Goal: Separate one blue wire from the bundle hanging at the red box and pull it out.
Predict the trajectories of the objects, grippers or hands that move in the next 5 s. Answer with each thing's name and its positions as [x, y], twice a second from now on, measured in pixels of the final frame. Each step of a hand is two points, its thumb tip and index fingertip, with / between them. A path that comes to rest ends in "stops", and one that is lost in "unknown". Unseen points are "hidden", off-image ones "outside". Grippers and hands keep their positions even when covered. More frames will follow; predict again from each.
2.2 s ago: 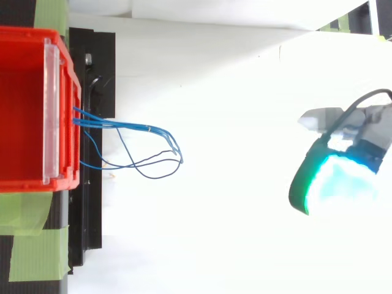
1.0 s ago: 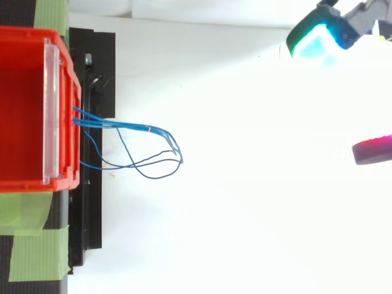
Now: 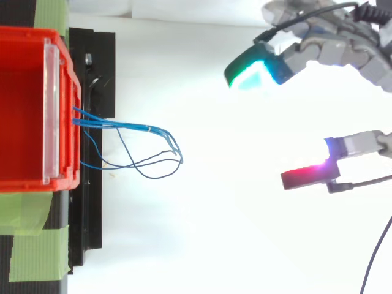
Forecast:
blue wire bundle: [131, 138] [131, 138] [131, 138] [131, 138] [130, 142] [127, 148] [124, 156] [126, 162] [127, 164] [129, 167] [128, 169]
five-fingered robot hand: [281, 170]/[232, 89] [245, 165]/[196, 91] [236, 138]/[195, 68] [198, 149]/[159, 75] [175, 179]/[133, 102] [160, 201]/[116, 125] [156, 211]/[113, 140] [151, 216]/[114, 150] [151, 218]/[121, 158] [151, 221]/[130, 171] [151, 223]/[134, 180]

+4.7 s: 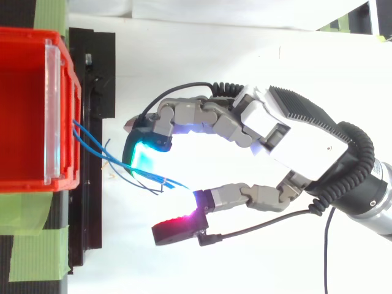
blue wire bundle: [130, 168] [127, 170] [127, 170] [126, 170] [126, 169] [126, 169] [128, 171] [132, 179] [139, 191] [146, 197] [151, 198]
five-fingered robot hand: [151, 222]/[134, 178] [151, 224]/[134, 181] [150, 220]/[134, 181] [150, 216]/[133, 181] [149, 213]/[133, 181] [149, 210]/[132, 181] [152, 214]/[137, 187] [161, 232]/[145, 212] [173, 247]/[154, 235] [176, 250]/[158, 243] [175, 246]/[159, 240]

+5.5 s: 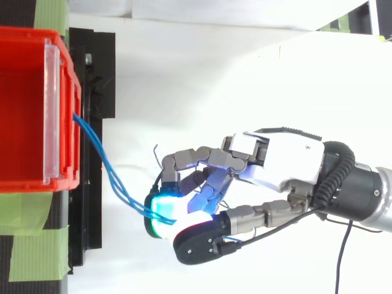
blue wire bundle: [156, 199] [158, 187] [159, 174] [160, 162] [160, 157] [160, 152] stops
five-fingered robot hand: [173, 241]/[160, 238] [182, 232]/[168, 223] [191, 222]/[175, 208] [200, 212]/[183, 194] [201, 198]/[185, 189] [201, 184]/[186, 185] [204, 196]/[186, 184] [205, 199]/[185, 185] [203, 187]/[185, 184] [204, 200]/[183, 184] [201, 185]/[183, 184]

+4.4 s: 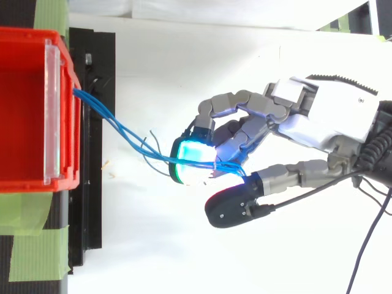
five-fingered robot hand: [205, 205]/[183, 184] [200, 180]/[183, 184] [205, 206]/[183, 184] [201, 197]/[181, 183] [199, 189]/[180, 183] [199, 188]/[179, 182] [198, 178]/[178, 182] [198, 197]/[177, 181] [198, 190]/[177, 183] [198, 183]/[177, 185] [199, 194]/[177, 185]

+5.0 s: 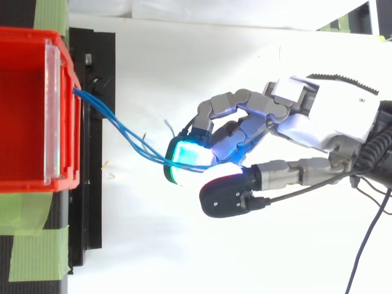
blue wire bundle: [159, 153] [159, 152] [159, 152] [159, 152] [158, 151] [158, 151] [158, 152] [159, 156] [162, 164] [163, 169] [159, 166]
five-fingered robot hand: [199, 194]/[177, 185] [200, 184]/[177, 185] [201, 182]/[177, 185] [201, 179]/[177, 185] [200, 174]/[178, 186] [197, 170]/[177, 186] [197, 173]/[176, 186] [197, 181]/[176, 186] [198, 191]/[176, 186] [198, 193]/[175, 184] [203, 200]/[176, 187]

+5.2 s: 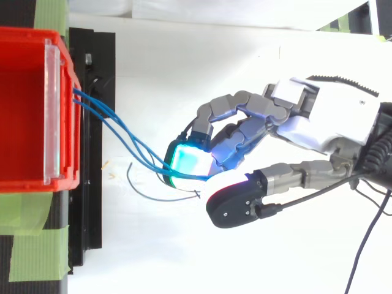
blue wire bundle: [157, 164] [158, 162] [158, 161] [160, 160] [157, 159] [157, 154] stops
five-fingered robot hand: [206, 205]/[176, 189] [203, 200]/[176, 188] [200, 195]/[176, 188] [201, 200]/[175, 186] [199, 199]/[175, 186] [202, 201]/[174, 186] [200, 181]/[173, 184] [198, 178]/[173, 183] [199, 182]/[173, 183] [201, 185]/[173, 183] [197, 180]/[172, 183]

